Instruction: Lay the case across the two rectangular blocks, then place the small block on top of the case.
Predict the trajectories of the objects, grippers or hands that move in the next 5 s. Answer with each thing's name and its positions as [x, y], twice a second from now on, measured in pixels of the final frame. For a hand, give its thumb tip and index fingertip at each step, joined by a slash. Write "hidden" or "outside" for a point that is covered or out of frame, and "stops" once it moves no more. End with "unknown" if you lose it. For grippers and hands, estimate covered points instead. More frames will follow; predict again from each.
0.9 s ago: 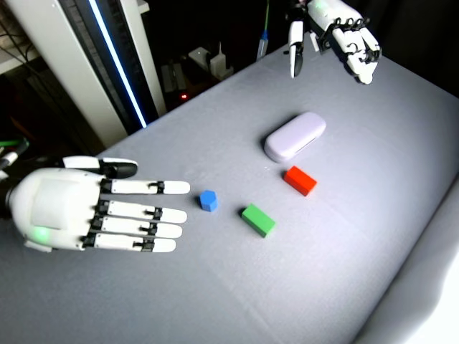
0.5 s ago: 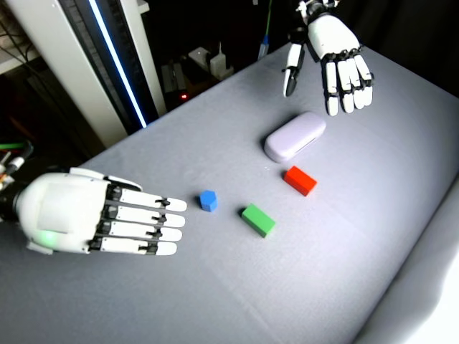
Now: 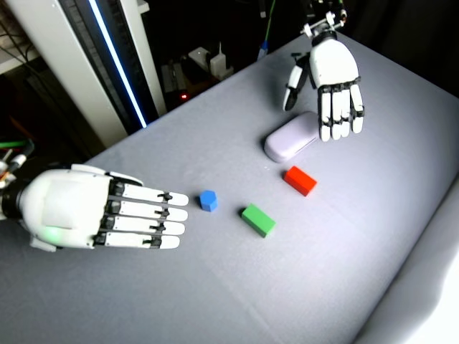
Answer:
lavender glasses case: [295, 137] [296, 129] [298, 121] [294, 135] [286, 163] [281, 186] [282, 191] [285, 193] stops
left robot hand: [143, 186]/[188, 200] [143, 186]/[188, 199] [143, 186]/[188, 199] [145, 186]/[189, 199] [146, 185]/[191, 199] [148, 185]/[192, 199] [149, 187]/[193, 199] [149, 187]/[193, 198] [156, 176]/[202, 190] [175, 173]/[223, 183] [180, 183]/[228, 191]
right robot hand: [286, 110]/[326, 140] [291, 108]/[327, 136] [296, 107]/[329, 132] [294, 122]/[324, 148] [287, 148]/[316, 178] [281, 170]/[310, 203] [282, 173]/[310, 209] [283, 176]/[313, 213] [282, 147]/[326, 180] [288, 96]/[343, 95] [283, 89]/[338, 87]

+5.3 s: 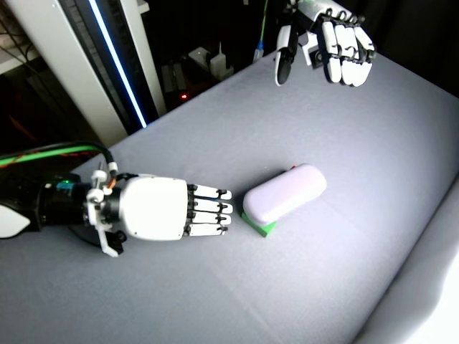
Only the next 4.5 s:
left robot hand: [183, 189]/[231, 195] [190, 194]/[229, 198] [196, 197]/[227, 200] [199, 198]/[222, 198] [199, 196]/[217, 194] [230, 181]/[249, 177] [250, 181]/[269, 176] [264, 184]/[283, 180] [279, 188]/[298, 183] [277, 188]/[307, 181]
right robot hand: [280, 85]/[335, 82] [277, 83]/[332, 80] [275, 81]/[329, 79] [275, 81]/[329, 79] [275, 82]/[326, 82] [276, 83]/[326, 83] [275, 83]/[325, 84] stops

